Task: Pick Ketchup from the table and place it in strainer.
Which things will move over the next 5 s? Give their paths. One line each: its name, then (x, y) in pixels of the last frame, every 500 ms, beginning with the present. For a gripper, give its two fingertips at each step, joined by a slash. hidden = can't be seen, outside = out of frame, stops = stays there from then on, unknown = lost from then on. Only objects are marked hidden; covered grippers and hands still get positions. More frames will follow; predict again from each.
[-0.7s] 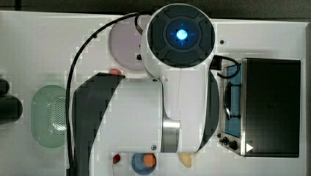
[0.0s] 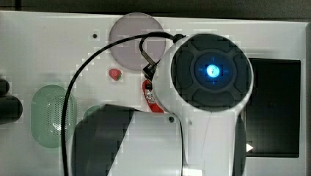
red ketchup bottle: (154, 101) hidden hidden (154, 101) hidden hidden hidden hidden (100, 113) (62, 115) (58, 115)
gripper: (181, 105)/(155, 80) (178, 87)/(150, 81) (172, 86)/(148, 90) (170, 89)/(149, 95) (165, 93)/(146, 99) (159, 100)/(146, 105) (162, 101)/(149, 106) (162, 94)/(144, 98) (112, 103)/(92, 106) (63, 118)/(44, 119) (53, 121)/(33, 118)

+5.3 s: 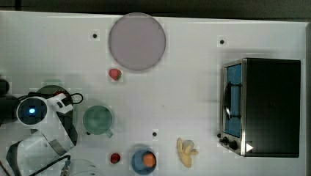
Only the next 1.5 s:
gripper: (64, 120)/(41, 116) (69, 108)/(45, 100) (95, 105)/(68, 84) (160, 114)/(138, 82)

